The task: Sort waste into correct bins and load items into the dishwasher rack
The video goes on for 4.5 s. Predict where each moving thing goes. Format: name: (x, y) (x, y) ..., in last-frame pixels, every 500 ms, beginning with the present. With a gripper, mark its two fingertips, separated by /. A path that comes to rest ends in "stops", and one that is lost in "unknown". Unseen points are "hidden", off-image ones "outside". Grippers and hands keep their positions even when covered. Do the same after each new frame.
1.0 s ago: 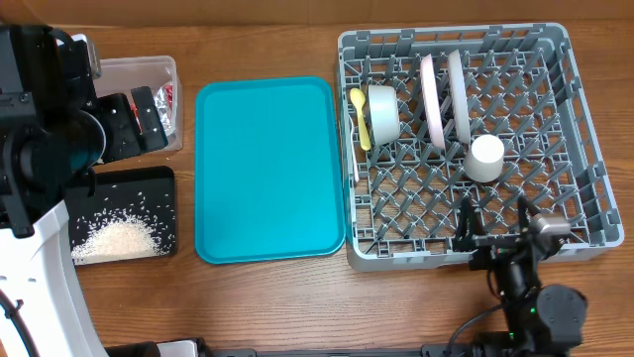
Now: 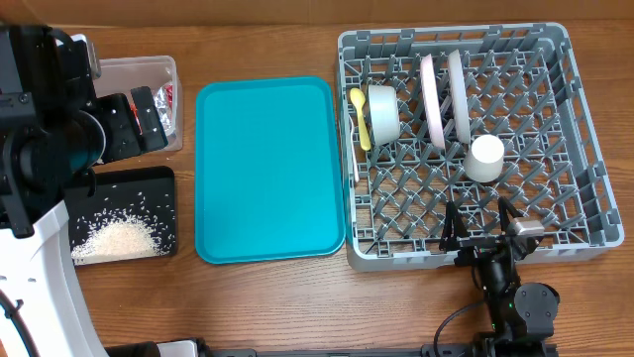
robot's left gripper: (89, 135)/(158, 115) (89, 135)/(158, 115) (85, 76)/(169, 82) (105, 147)/(185, 163) (136, 204)/(204, 210) (156, 200)/(215, 202) (165, 209)/(220, 212) stops

